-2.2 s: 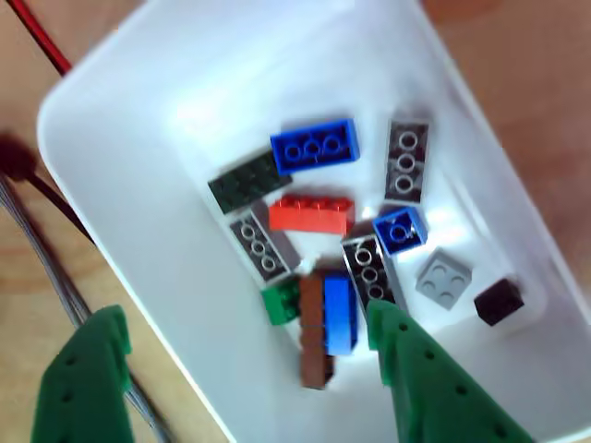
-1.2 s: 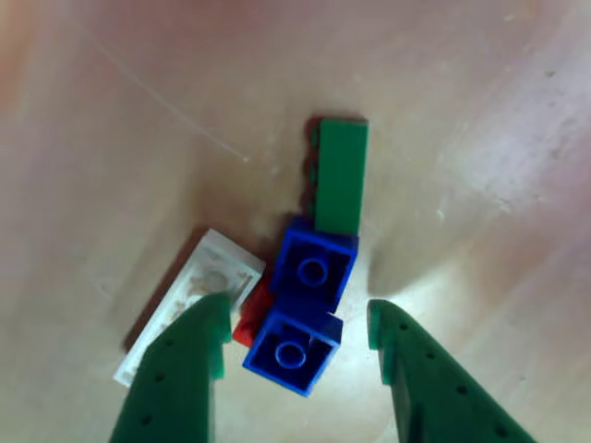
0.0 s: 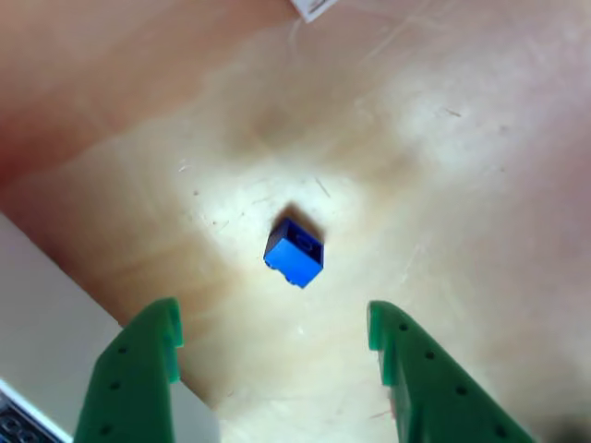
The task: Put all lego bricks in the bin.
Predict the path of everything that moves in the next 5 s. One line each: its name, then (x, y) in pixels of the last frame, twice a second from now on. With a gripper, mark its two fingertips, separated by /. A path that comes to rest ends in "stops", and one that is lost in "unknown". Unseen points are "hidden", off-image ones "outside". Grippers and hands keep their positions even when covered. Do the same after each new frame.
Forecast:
red square lego brick: hidden (302, 282) (322, 277) (334, 284) (335, 288) (315, 303) (285, 323) hidden hidden hidden (226, 344)
blue square lego brick: (294, 253) (315, 33) (431, 1) (439, 108) (373, 287) (556, 315) (452, 249) (272, 278) (322, 321) (329, 303) (335, 289)
white lego plate: (313, 7) hidden hidden hidden (536, 117) hidden hidden (492, 30) (563, 54) (555, 172) hidden
green gripper: (173, 300)/(372, 303) (220, 298)/(373, 303) (268, 298)/(373, 303) (293, 299)/(374, 303) (294, 298)/(375, 305) (232, 300)/(374, 303) (169, 300)/(372, 302) (223, 297)/(372, 303) (248, 296)/(371, 303) (273, 298)/(373, 303) (293, 300)/(375, 304)

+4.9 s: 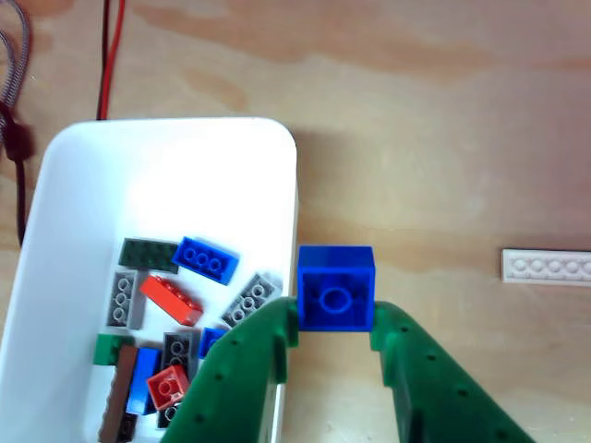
red square lego brick: (168, 387) hidden hidden hidden hidden (411, 311) hidden hidden hidden hidden (359, 292)
blue square lego brick: (335, 288) hidden hidden hidden hidden (483, 303) (437, 320) hidden hidden hidden (404, 242)
white lego plate: (549, 268) hidden hidden (328, 266) (335, 300) (324, 306) (277, 321) hidden hidden hidden (213, 200)
blue square lego brick: hidden hidden hidden (370, 6) (348, 13) hidden hidden (280, 183) (284, 305) (333, 326) (329, 317)
green narrow lego brick: hidden hidden hidden hidden hidden hidden hidden hidden (516, 25) (566, 21) hidden
green gripper: (293, 299)/(375, 304) (265, 299)/(374, 303) (228, 297)/(372, 302) (235, 297)/(372, 301) (294, 298)/(375, 301) (261, 300)/(374, 303) (136, 304)/(372, 302) (171, 298)/(373, 301) (227, 297)/(375, 300) (286, 296)/(375, 300) (268, 296)/(372, 302)

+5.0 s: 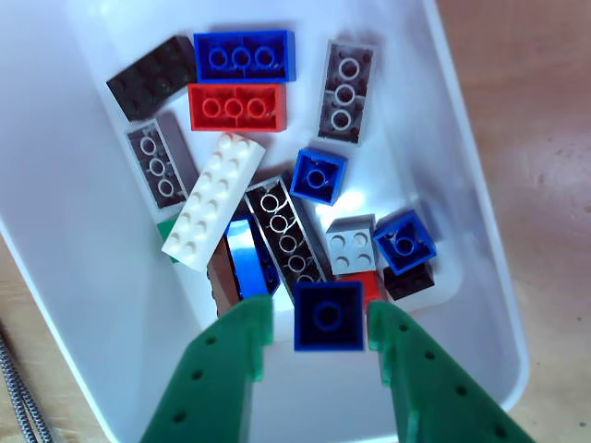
red square lego brick: (359, 292) hidden hidden hidden hidden hidden hidden hidden (307, 219) (317, 287) hidden
blue square lego brick: (404, 242) hidden hidden hidden hidden hidden hidden hidden (346, 165) (348, 221) hidden
white lego plate: (213, 200) hidden hidden hidden hidden hidden hidden hidden (174, 121) (203, 203) hidden
blue square lego brick: (329, 317) hidden hidden hidden hidden hidden hidden hidden (249, 207) (262, 279) hidden
green narrow lego brick: hidden hidden (332, 44) (216, 198) (319, 268) (329, 301) (343, 308) (346, 309) (347, 302) (351, 272) hidden
green gripper: (268, 296)/(372, 302) (156, 302)/(372, 303) (169, 298)/(373, 300) (189, 296)/(372, 300) (203, 295)/(371, 301) (277, 295)/(372, 301) (310, 299)/(374, 302) (314, 301)/(374, 303) (272, 302)/(374, 303) (134, 310)/(372, 303) (275, 305)/(371, 306)

